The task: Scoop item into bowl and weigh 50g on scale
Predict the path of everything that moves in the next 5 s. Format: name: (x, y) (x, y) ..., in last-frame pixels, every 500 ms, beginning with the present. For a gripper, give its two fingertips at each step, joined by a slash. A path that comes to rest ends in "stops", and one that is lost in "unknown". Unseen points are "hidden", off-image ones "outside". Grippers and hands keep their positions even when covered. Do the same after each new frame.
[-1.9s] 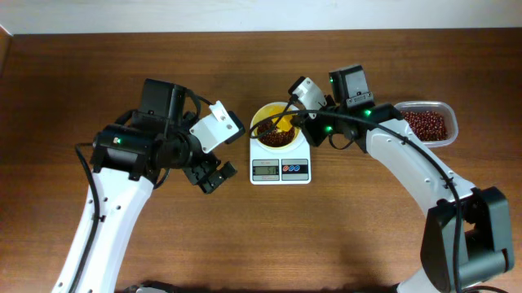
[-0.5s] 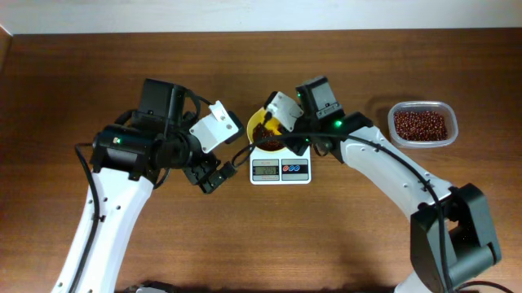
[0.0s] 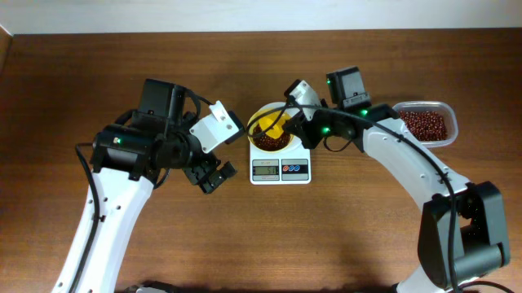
yellow measuring scoop: (282, 125) (286, 121) (292, 119) (292, 123) (295, 121) (293, 124) (290, 127) (284, 129) (291, 120) (289, 110) (338, 104)
robot's right gripper: (284, 127)/(285, 127) (293, 121)/(293, 121) (297, 120)/(297, 119) (292, 124)/(293, 124) (296, 120)/(296, 120) (295, 119)/(295, 119) (288, 129)/(288, 129) (286, 130)/(286, 130) (295, 123)/(295, 123) (294, 117)/(294, 117) (334, 88)/(334, 88)

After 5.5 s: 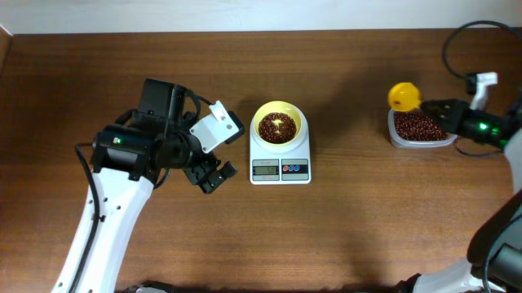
yellow measuring scoop: (416, 100) (442, 105) (443, 106) (418, 149) (379, 197) (382, 200) (383, 201) (384, 203) (380, 200) (381, 191) (384, 188)
robot's right gripper: (422, 105)/(422, 105) (458, 109)/(458, 109) (462, 109)/(462, 109) (415, 166)/(416, 166) (381, 193)/(381, 193) (374, 193)/(390, 203) (373, 193)/(402, 209) (373, 196)/(401, 212) (375, 195)/(400, 222) (376, 182)/(406, 191) (380, 164)/(415, 153)

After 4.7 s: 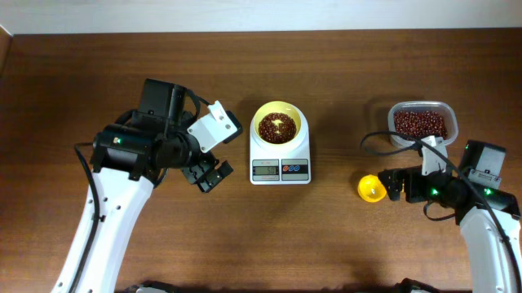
robot's right gripper: (380, 175)/(413, 170) (366, 160)/(402, 140) (359, 181)/(395, 156) (349, 198)/(383, 171) (350, 195)/(386, 167) (358, 185)/(401, 165) (358, 184)/(400, 170) (368, 182)/(411, 173) (375, 180)/(419, 173) stops

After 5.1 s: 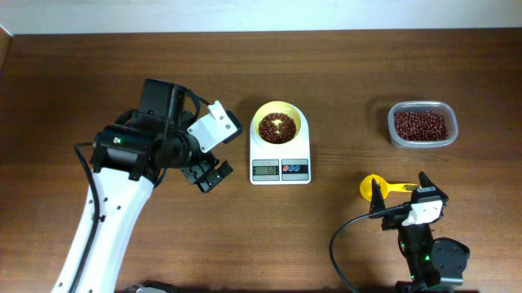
robot's left gripper: (205, 136)/(231, 171) (200, 135)/(228, 173) (197, 190)/(228, 234) (183, 180)/(225, 210) (161, 170)/(204, 183) (153, 176)/(196, 181) (149, 176)/(192, 180) (140, 178)/(184, 179) stops

